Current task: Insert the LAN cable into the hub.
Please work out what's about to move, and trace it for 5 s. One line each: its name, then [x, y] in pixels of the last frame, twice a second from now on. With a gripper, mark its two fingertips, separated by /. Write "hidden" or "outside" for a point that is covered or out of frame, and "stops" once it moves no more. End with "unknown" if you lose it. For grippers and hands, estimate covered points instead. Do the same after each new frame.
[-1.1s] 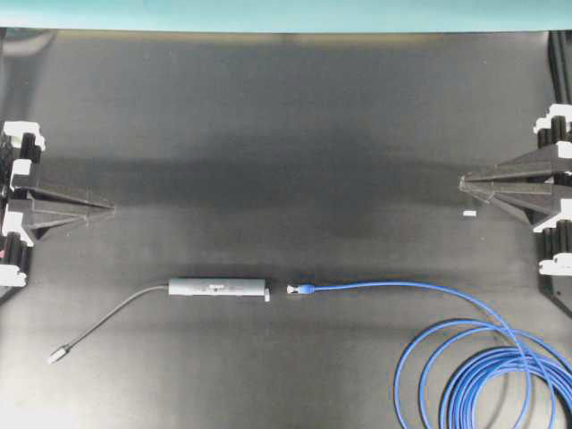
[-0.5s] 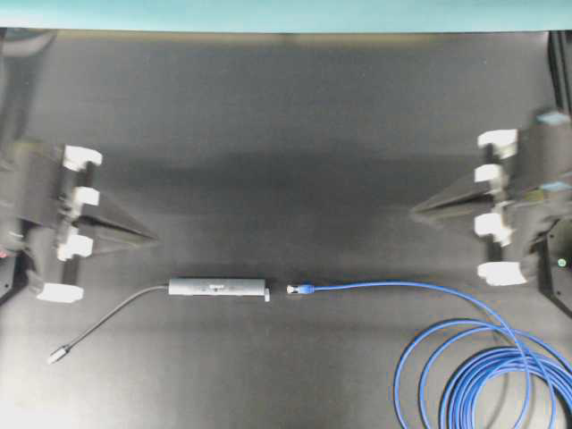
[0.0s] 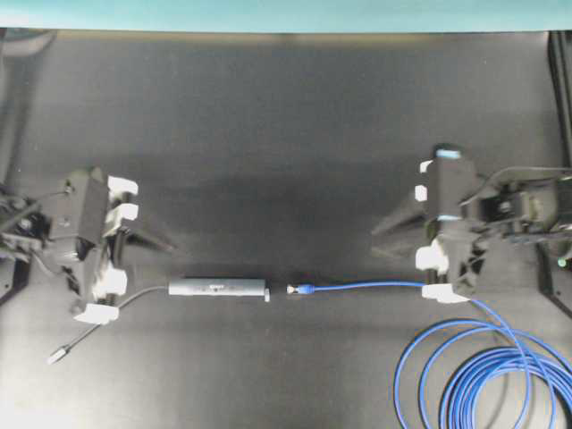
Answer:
silver USB hub: [215, 288] [215, 288] [215, 288] [215, 284] [212, 280] [206, 277] [202, 279] [204, 280] [213, 275] [218, 270] [220, 267]
robot's left gripper: [200, 244]/[195, 279] [209, 251]/[202, 296] [223, 261]/[219, 304] [229, 276]/[227, 300] [239, 274]/[238, 294] [230, 264]/[230, 285] [229, 268]/[228, 289] [228, 269]/[228, 290] [244, 264]/[242, 286] [246, 256]/[244, 278] [248, 254]/[246, 276]
robot's right gripper: [368, 253]/[368, 223] [362, 273]/[361, 211] [358, 273]/[357, 211] [360, 277]/[358, 215] [340, 292]/[337, 234] [311, 312]/[308, 257] [309, 312]/[306, 266] [305, 298]/[305, 284] [292, 281]/[293, 267] [284, 280]/[285, 266] [283, 281]/[283, 266]

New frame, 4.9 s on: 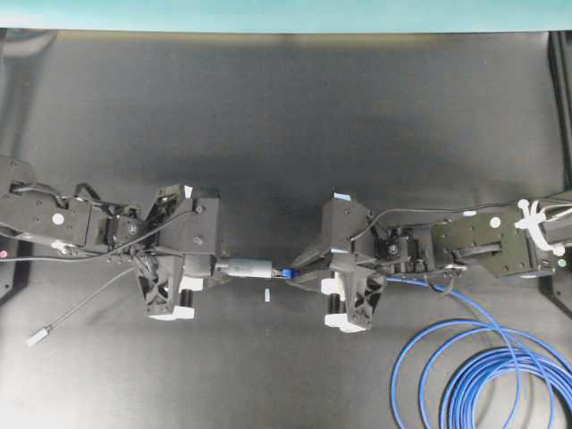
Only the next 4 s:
robot's left gripper: [247, 254]/[246, 276] [248, 256]/[246, 278] [252, 255]/[250, 278] [261, 256]/[258, 278] [252, 259]/[249, 281] [247, 255]/[244, 282] [248, 235]/[245, 289] [217, 212]/[213, 272] [164, 200]/[156, 261]
robot's right gripper: [284, 281]/[284, 266] [280, 277]/[281, 262] [274, 278]/[275, 263] [274, 279]/[275, 264] [277, 280]/[278, 264] [296, 310]/[297, 254] [311, 291]/[313, 235] [336, 269]/[337, 206] [384, 262]/[382, 196]

